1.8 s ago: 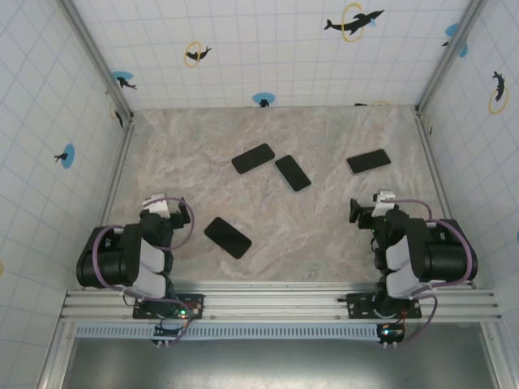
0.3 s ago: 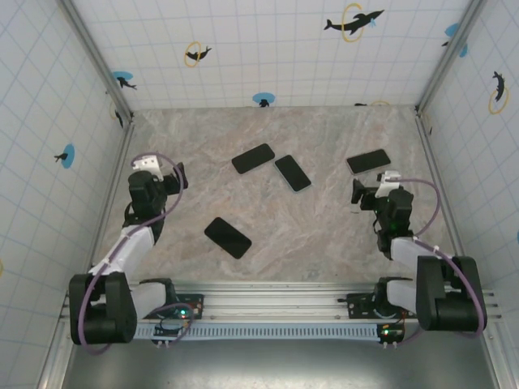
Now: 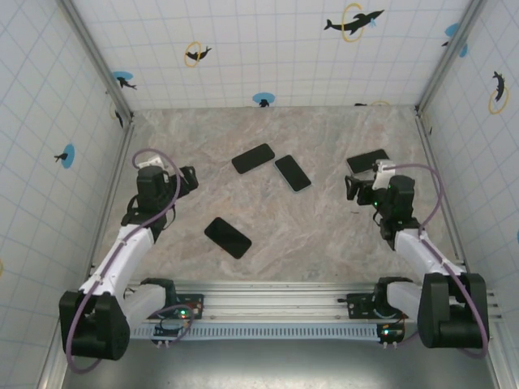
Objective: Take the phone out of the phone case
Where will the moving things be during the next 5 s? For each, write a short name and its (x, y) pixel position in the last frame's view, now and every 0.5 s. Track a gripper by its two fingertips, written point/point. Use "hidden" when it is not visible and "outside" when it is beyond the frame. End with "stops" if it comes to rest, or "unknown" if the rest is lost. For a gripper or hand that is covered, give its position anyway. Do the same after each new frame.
black smartphone: (228, 237) (228, 237) (228, 237) (228, 237) (228, 237) (227, 238) (230, 233) (239, 218) (249, 202) (258, 189) (265, 178)
black phone case: (228, 237) (228, 237) (228, 237) (228, 237) (228, 237) (227, 238) (230, 233) (239, 218) (249, 202) (258, 189) (265, 178)
robot's left gripper: (169, 180)/(192, 169) (183, 205)/(206, 188) (203, 226)/(226, 207) (212, 237)/(234, 219) (214, 244)/(236, 226) (215, 245)/(235, 229) (216, 244)/(232, 230) (228, 216)/(246, 203) (240, 195)/(260, 183) (246, 192)/(265, 180) (250, 187)/(270, 174)
robot's right gripper: (346, 177)/(372, 176) (320, 173)/(344, 170) (288, 195)/(307, 186) (282, 200)/(302, 191) (284, 203)/(303, 195) (285, 204)/(305, 196) (285, 204)/(304, 198) (279, 208)/(294, 204) (269, 206)/(279, 204) (268, 205)/(273, 204) (270, 199)/(271, 199)

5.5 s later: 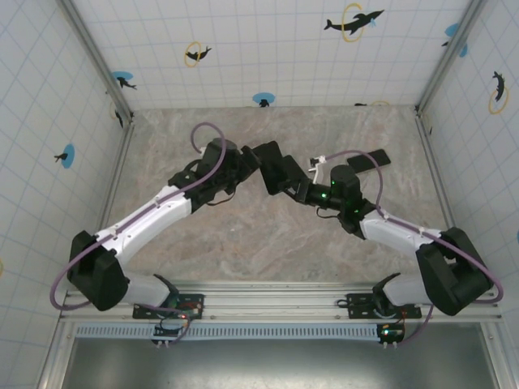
black smartphone: (272, 168) (273, 158) (275, 153) (277, 151) (272, 147) (270, 145) (273, 144) (274, 144) (275, 144) (276, 144) (277, 152)
black phone case: (272, 168) (273, 158) (275, 153) (277, 151) (272, 147) (270, 145) (273, 144) (274, 144) (275, 144) (276, 144) (277, 152)
robot's left gripper: (240, 175)/(260, 156) (256, 152)/(264, 139) (270, 142)/(272, 136) (274, 139)/(274, 138) (268, 137)/(268, 135) (264, 134)/(264, 133) (267, 136)/(267, 134) (267, 134)/(267, 132) (270, 136)/(270, 135) (270, 130)/(271, 129) (283, 145)/(284, 147)
robot's right gripper: (278, 185)/(280, 186) (277, 174)/(278, 175) (280, 171)/(280, 172) (281, 169)/(281, 170) (284, 168)/(284, 173) (281, 170)/(283, 173) (276, 169)/(277, 171) (275, 169)/(275, 169) (279, 179)/(280, 179) (283, 182)/(288, 178) (282, 193)/(284, 183)

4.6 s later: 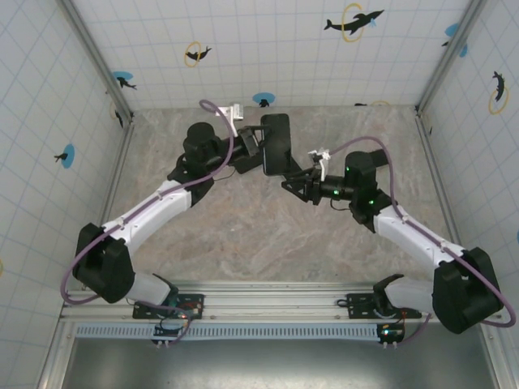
black smartphone: (276, 144) (277, 154) (276, 156) (276, 151) (276, 150) (275, 148) (274, 147) stops
black phone case: (276, 144) (277, 154) (276, 156) (276, 151) (276, 150) (275, 148) (274, 147) stops
robot's left gripper: (275, 129)/(276, 129) (283, 146)/(284, 148) (280, 144)/(281, 146) (279, 138)/(280, 140) (279, 138)/(280, 139) (279, 137)/(279, 138) (277, 133)/(277, 134) (266, 126)/(267, 127) stops
robot's right gripper: (282, 184)/(287, 178) (281, 192)/(283, 182) (277, 186)/(278, 180) (274, 186)/(274, 181) (273, 182)/(273, 178) (275, 182)/(275, 179) (273, 175)/(274, 172) (288, 170)/(294, 161) (293, 160)/(296, 160) stops

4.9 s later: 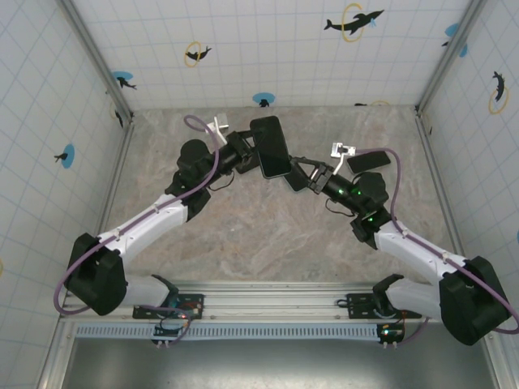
black smartphone: (270, 147) (270, 146) (270, 145) (271, 145) (271, 144) (272, 145) (272, 146) (276, 147) (277, 147) (280, 146) (286, 142)
black phone case: (270, 147) (270, 146) (270, 145) (271, 145) (271, 144) (272, 145) (272, 146) (276, 147) (277, 147) (280, 146) (286, 142)
robot's left gripper: (266, 131)/(267, 130) (266, 131)/(266, 130) (266, 131)/(266, 130) (266, 129)/(266, 128) (267, 128)/(267, 127) (267, 130)/(268, 129) (268, 131)/(268, 130) (272, 132)/(272, 131) (272, 132)/(272, 131) (273, 142)/(276, 130) (270, 157)/(274, 141)
robot's right gripper: (292, 159)/(294, 159) (291, 161)/(292, 161) (293, 161)/(294, 161) (296, 162)/(296, 162) (296, 162)/(296, 163) (296, 162)/(296, 162) (293, 164)/(294, 164) (286, 168)/(286, 169) (284, 156)/(284, 158) (285, 155)/(285, 155) (297, 146)/(297, 146)

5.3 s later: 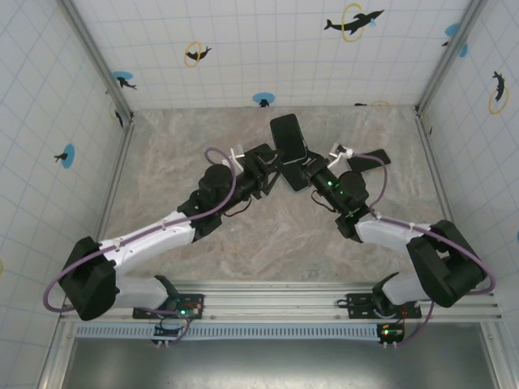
black smartphone: (289, 139) (286, 137) (285, 137) (284, 136) (285, 136) (285, 137) (284, 138) (284, 147) (288, 151) (282, 156) (278, 155)
black phone case: (289, 139) (286, 138) (286, 138) (285, 137) (286, 137) (285, 138) (285, 140) (285, 148) (289, 154) (283, 159) (279, 160)
robot's left gripper: (280, 169)/(282, 153) (289, 167)/(288, 152) (290, 162)/(288, 148) (293, 162)/(291, 149) (291, 172)/(291, 159) (292, 168)/(291, 159) (292, 166)/(291, 158) (288, 164)/(287, 156) (289, 160)/(289, 158) (282, 164)/(282, 162) (274, 160)/(274, 159)
robot's right gripper: (295, 147)/(295, 147) (292, 145)/(292, 145) (291, 145)/(291, 145) (291, 146)/(291, 146) (292, 144)/(292, 145) (291, 146)/(291, 147) (291, 147)/(291, 147) (290, 155)/(290, 155) (293, 160)/(293, 160) (289, 165)/(289, 165) (280, 163)/(280, 163)

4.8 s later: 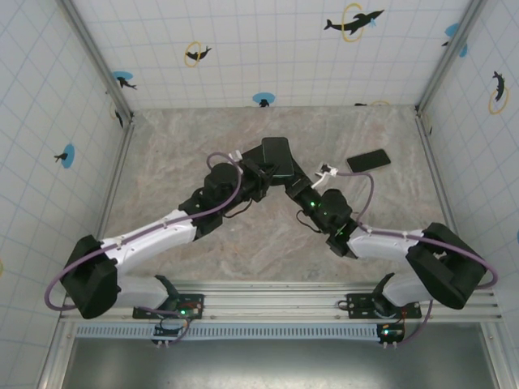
black smartphone: (277, 157) (279, 152) (280, 147) (278, 149) (275, 151) (276, 144) (276, 148) (273, 148) (277, 135) (281, 123) (231, 146)
black phone case: (278, 161) (279, 157) (281, 153) (278, 155) (276, 157) (276, 150) (277, 153) (274, 155) (280, 156) (285, 156) (272, 159)
robot's left gripper: (277, 164)/(277, 163) (285, 154)/(285, 152) (278, 154)/(278, 153) (274, 156)/(274, 155) (275, 158)/(275, 157) (275, 150)/(275, 149) (276, 153)/(276, 151) (272, 155)/(273, 154) (283, 147)/(283, 146) (291, 129)/(292, 128) (228, 151)/(228, 150)
robot's right gripper: (284, 167)/(284, 167) (285, 159)/(286, 159) (286, 160)/(287, 161) (277, 162)/(277, 162) (281, 163)/(281, 164) (277, 157)/(278, 157) (282, 159)/(282, 159) (277, 161)/(278, 161) (285, 156)/(285, 156) (286, 162)/(287, 162) (283, 166)/(284, 167)

